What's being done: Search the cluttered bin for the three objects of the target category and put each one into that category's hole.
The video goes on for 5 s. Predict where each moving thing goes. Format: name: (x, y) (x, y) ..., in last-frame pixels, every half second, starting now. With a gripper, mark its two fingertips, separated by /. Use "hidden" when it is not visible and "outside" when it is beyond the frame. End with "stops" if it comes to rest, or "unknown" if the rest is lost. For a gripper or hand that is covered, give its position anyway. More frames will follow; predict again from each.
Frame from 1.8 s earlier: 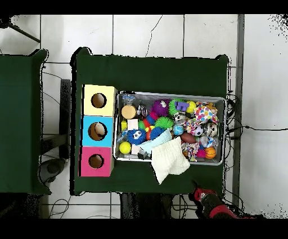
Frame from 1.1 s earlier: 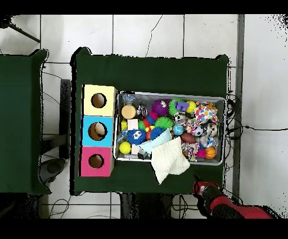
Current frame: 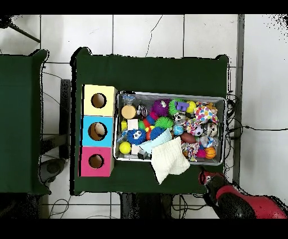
gripper: (203, 166)/(203, 166) (202, 164)/(202, 164) (201, 163)/(201, 163) (199, 163)/(203, 163) (196, 164)/(204, 164) (196, 165)/(204, 165) (196, 165)/(204, 165) (192, 171)/(199, 171) (191, 173)/(199, 173) (194, 171)/(201, 172) (198, 166)/(206, 167)

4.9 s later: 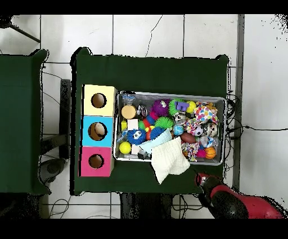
gripper: (197, 169)/(204, 170) (195, 164)/(203, 164) (193, 164)/(201, 164) (193, 164)/(201, 164) (198, 165)/(207, 166) (215, 171)/(224, 173) (214, 173)/(223, 175) (201, 166)/(210, 167) (196, 167)/(204, 167) (201, 171)/(209, 172) (203, 180)/(212, 182)

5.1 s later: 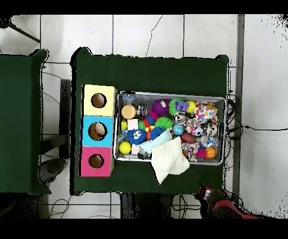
gripper: (203, 181)/(212, 183) (199, 178)/(207, 180) (199, 170)/(207, 172) (203, 155)/(211, 157) (202, 142)/(210, 144) (192, 135)/(200, 136) (182, 132)/(190, 132) (186, 130)/(194, 131) (190, 133)/(198, 133) stops

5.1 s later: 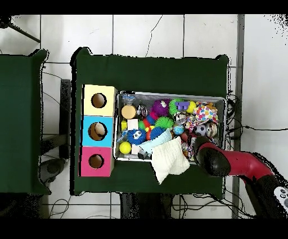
small soccer ball: (201, 130) (201, 130) (201, 130) (201, 130) (200, 130) (198, 130) (197, 130) (197, 130) (195, 128) stops
gripper: (191, 132)/(199, 133) (190, 132)/(199, 133) (190, 132)/(199, 133) (190, 132)/(199, 133) (194, 132)/(202, 134) (208, 137)/(216, 138) (208, 135)/(216, 136) (207, 135)/(214, 135) (199, 134)/(207, 134) (199, 137)/(207, 135) (201, 138)/(209, 137)

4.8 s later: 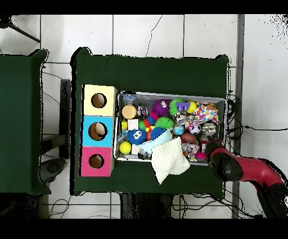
gripper: (201, 137)/(209, 136) (204, 139)/(212, 138) (205, 140)/(214, 139) (205, 140)/(214, 139) (206, 140)/(214, 139) (210, 141)/(219, 142) (213, 145)/(222, 146) (214, 146)/(223, 146) (214, 145)/(223, 146) (214, 142)/(223, 142) (209, 141)/(217, 138)

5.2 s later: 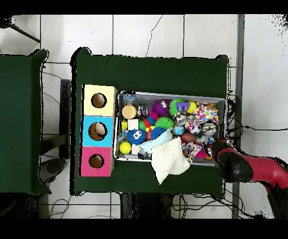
gripper: (206, 140)/(214, 136) (204, 138)/(211, 134) (204, 137)/(211, 133) (205, 139)/(212, 134) (206, 139)/(213, 134) (206, 140)/(213, 134) (206, 140)/(213, 134) (205, 138)/(212, 132) (202, 138)/(207, 132) (197, 137)/(201, 130) (197, 138)/(201, 131)

